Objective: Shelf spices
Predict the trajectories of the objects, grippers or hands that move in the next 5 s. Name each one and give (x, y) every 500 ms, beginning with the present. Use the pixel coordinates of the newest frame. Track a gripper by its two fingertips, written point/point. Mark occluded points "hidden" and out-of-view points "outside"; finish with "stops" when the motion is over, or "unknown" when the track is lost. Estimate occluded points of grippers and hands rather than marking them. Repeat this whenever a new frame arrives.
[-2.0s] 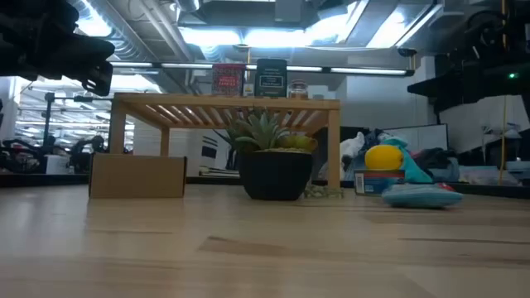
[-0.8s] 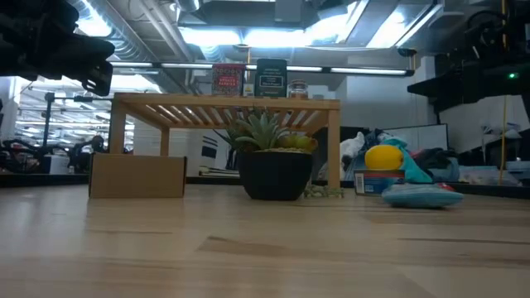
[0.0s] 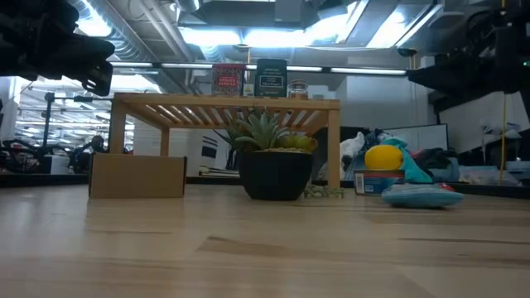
glass spice jar with cork lid: (298, 92) (298, 92) (298, 92) (298, 92) (298, 92) (298, 92) (298, 92) (298, 92) (298, 92) (302, 89) (310, 83)
robot's right gripper: (409, 81)/(408, 82) (409, 65)/(408, 66) (389, 64)/(389, 73) (333, 82)/(339, 77) (318, 74)/(320, 78) (298, 87)/(297, 92) (293, 84)/(292, 89) (292, 81)/(291, 89) (287, 91)/(285, 99) (286, 101)/(286, 106) (290, 97)/(290, 103)

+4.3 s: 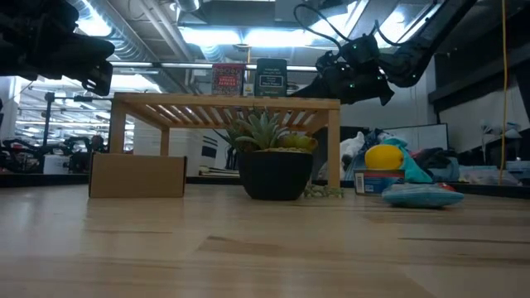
glass spice jar with cork lid: (298, 92) (307, 86) (316, 79) (349, 84) (377, 90) (382, 103) (383, 125) (369, 169) (375, 180) stops
light blue pouch: (422, 196) (422, 196) (422, 196) (422, 196) (422, 196) (422, 196) (422, 196) (422, 196) hidden hidden (409, 195)
robot's right gripper: (286, 99)/(285, 105) (286, 101)/(286, 107) (313, 79)/(312, 86) (349, 79)/(349, 89) (377, 90)/(377, 101) (404, 97)/(402, 113) (368, 143)/(367, 151) (358, 194)/(358, 192) (361, 202)/(358, 192) (376, 197)/(367, 180) (407, 108)/(388, 118)

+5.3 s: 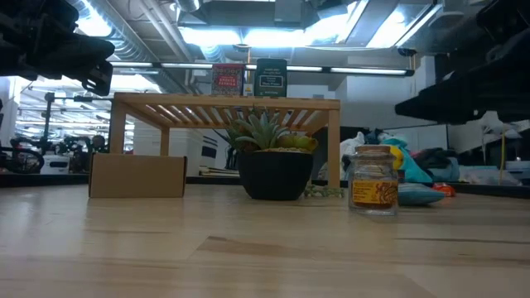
glass spice jar with cork lid: (373, 180) (373, 180) (373, 180) (373, 180) (373, 180) (373, 180) (373, 180) (373, 180) (368, 180) (358, 180) (345, 179)
robot's left gripper: (111, 56)/(111, 56) (111, 55)/(111, 55) (125, 27)/(125, 27) (149, 85)/(149, 85) (160, 62)/(160, 62) (184, 83)/(184, 83) (240, 91)/(240, 91) (292, 137)/(292, 137) (323, 148)/(323, 148) (348, 168)/(348, 168) (328, 187)/(328, 187)
robot's right gripper: (417, 101)/(395, 112) (397, 84)/(387, 96) (380, 66)/(372, 84) (385, 83)/(373, 95) (381, 86)/(371, 94) (394, 111)/(383, 113) (423, 109)/(406, 115) (407, 131)/(405, 131) (391, 168)/(391, 168) (378, 183)/(378, 183) (371, 196)/(371, 196)

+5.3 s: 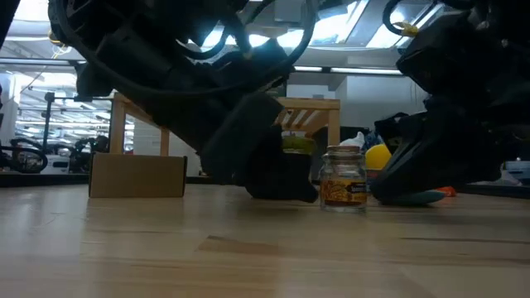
robot's left gripper: (311, 196)/(311, 196) (313, 106)/(313, 106) (300, 11)/(300, 11) (289, 35)/(289, 35) (245, 47)/(245, 47) (195, 17)/(195, 17) (168, 10)/(168, 10) (155, 33)/(155, 33) (156, 37)/(156, 37) stops
robot's right gripper: (373, 195)/(373, 195) (370, 184)/(369, 183) (369, 108)/(368, 108) (365, 99)/(359, 95) (328, 98)/(336, 81) (317, 87)/(328, 67) (331, 76)/(335, 69) (319, 77)/(321, 77) (306, 61)/(311, 60) (290, 70)/(296, 72) (277, 75)/(283, 77)

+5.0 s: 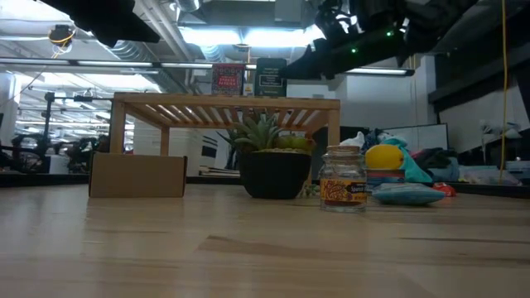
dark green spice tin: (271, 79) (271, 79) (270, 78) (287, 71) (309, 62) (335, 57) (365, 70) (379, 115) (354, 145) (339, 164) (338, 166)
robot's right gripper: (277, 75)/(284, 76) (269, 81)/(276, 83) (271, 83)/(275, 83) (273, 81)/(275, 82) (308, 65)/(307, 69) (340, 55)/(336, 64) (370, 69)/(367, 79) (382, 118)/(381, 126) (354, 161)/(355, 165) (339, 174)/(342, 176) (340, 177)/(344, 179)

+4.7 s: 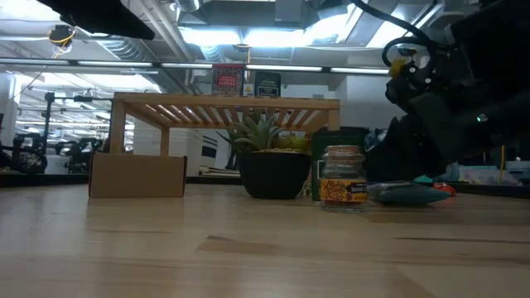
robot's left gripper: (153, 33)/(153, 33) (153, 33)/(153, 33) (153, 33)/(153, 33) (153, 34)/(153, 34) (153, 35)/(153, 35) (147, 55)/(147, 55) (125, 79)/(125, 79) (112, 88)/(112, 88) (109, 103)/(109, 103) (106, 113)/(106, 113) (106, 113)/(106, 113)
robot's right gripper: (339, 176)/(343, 179) (338, 179)/(342, 181) (330, 199)/(336, 194) (334, 205)/(339, 198) (338, 208)/(342, 200) (338, 207)/(342, 199) (339, 207)/(342, 199) (336, 204)/(340, 197) (336, 204)/(340, 196) (332, 201)/(336, 194) (347, 205)/(352, 192)

